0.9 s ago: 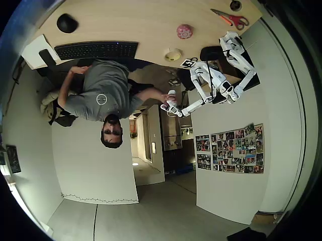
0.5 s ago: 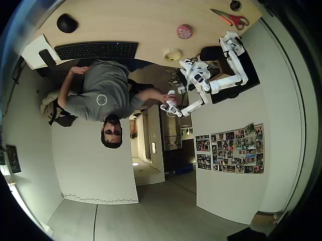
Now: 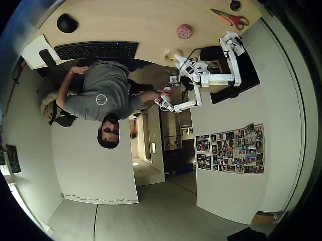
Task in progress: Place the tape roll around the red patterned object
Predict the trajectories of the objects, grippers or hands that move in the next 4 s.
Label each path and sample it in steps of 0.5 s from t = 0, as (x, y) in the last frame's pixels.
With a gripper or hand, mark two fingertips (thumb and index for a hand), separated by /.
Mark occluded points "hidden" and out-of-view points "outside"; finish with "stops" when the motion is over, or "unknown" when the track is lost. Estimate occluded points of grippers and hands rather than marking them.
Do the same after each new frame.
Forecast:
cream masking tape roll: (173, 55) (173, 55) (170, 58) (177, 55) (187, 52) (185, 44) (183, 37) (185, 35) (186, 33)
white robot gripper: (175, 55)/(175, 63) (173, 49)/(172, 56) (170, 51)/(169, 56) (180, 48)/(179, 53) (192, 44)/(191, 49) (191, 37)/(190, 42) (190, 30)/(189, 35) (195, 35)/(190, 43) (200, 41)/(192, 51)
human hand on the left: (87, 68)/(91, 66) (86, 68)/(90, 66) (86, 68)/(90, 66) (86, 68)/(90, 66) (86, 68)/(90, 66) (86, 68)/(90, 66) (86, 68)/(90, 66) (95, 69)/(99, 65) (104, 70)/(109, 63)
human hand on the right: (157, 101)/(169, 94) (155, 97)/(167, 92) (158, 101)/(168, 97) (163, 98)/(173, 93) (169, 94)/(180, 87) (165, 92)/(176, 86) (161, 90)/(173, 84) (166, 97)/(178, 91) (170, 104)/(184, 97)

